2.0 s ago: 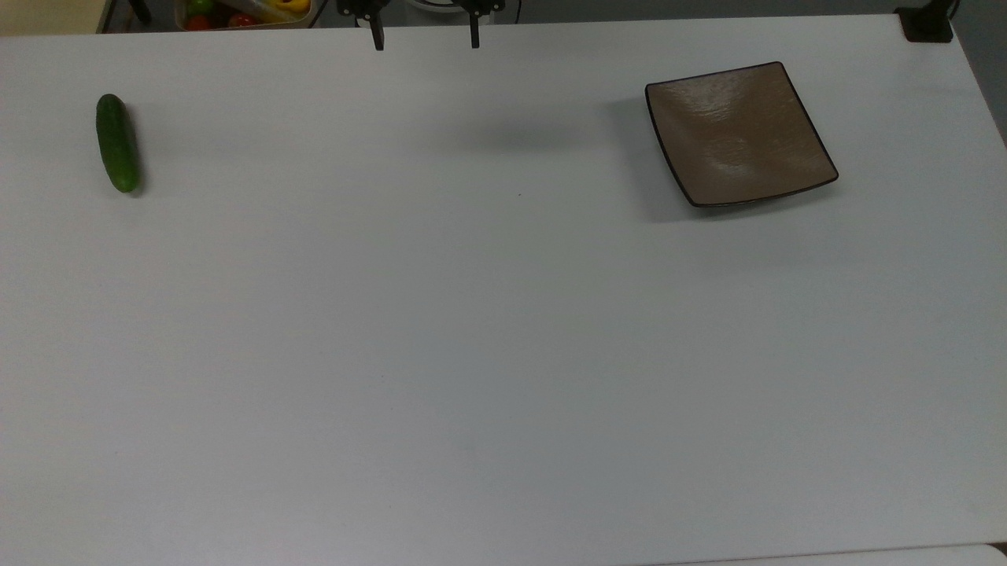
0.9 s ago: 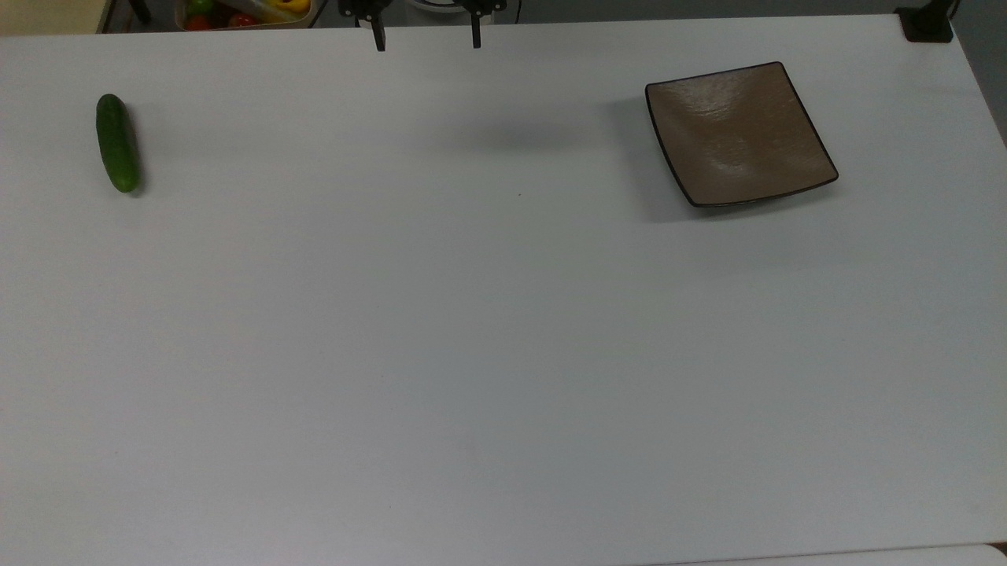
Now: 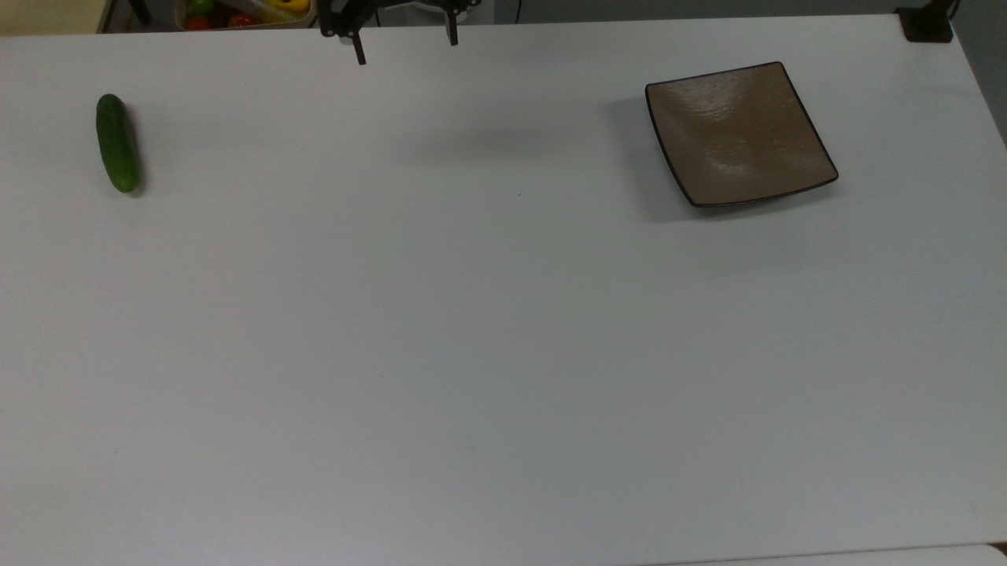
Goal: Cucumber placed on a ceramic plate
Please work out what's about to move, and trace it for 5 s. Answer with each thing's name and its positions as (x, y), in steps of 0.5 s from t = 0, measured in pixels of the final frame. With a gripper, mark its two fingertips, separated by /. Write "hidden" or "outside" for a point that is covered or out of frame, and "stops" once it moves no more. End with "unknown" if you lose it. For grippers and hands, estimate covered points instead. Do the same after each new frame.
gripper: (367, 63)/(449, 46) (326, 61)/(408, 46) (251, 54)/(335, 44) (177, 45)/(260, 35) (129, 77)/(210, 68) (93, 99)/(169, 92) (74, 117)/(147, 113) (76, 143)/(146, 141) (87, 155)/(153, 153) (106, 160)/(141, 158) (112, 158)/(142, 156)

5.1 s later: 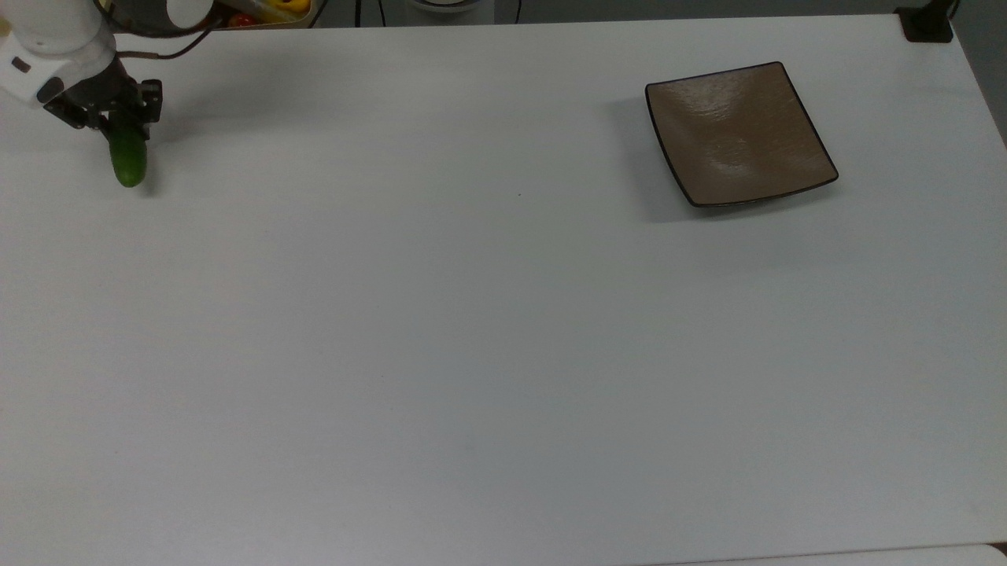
green cucumber: (124, 137) (152, 87) (256, 66) (400, 69) (574, 72) (702, 116) (751, 145) stops
gripper: (117, 152)/(148, 150) (144, 101)/(178, 96) (245, 75)/(281, 69) (383, 73)/(417, 65) (550, 69)/(583, 61) (676, 115)/(707, 109) (731, 150)/(760, 143) (732, 158)/(765, 151) (721, 146)/(785, 131) (652, 76)/(730, 68) (500, 7)/(583, 16)

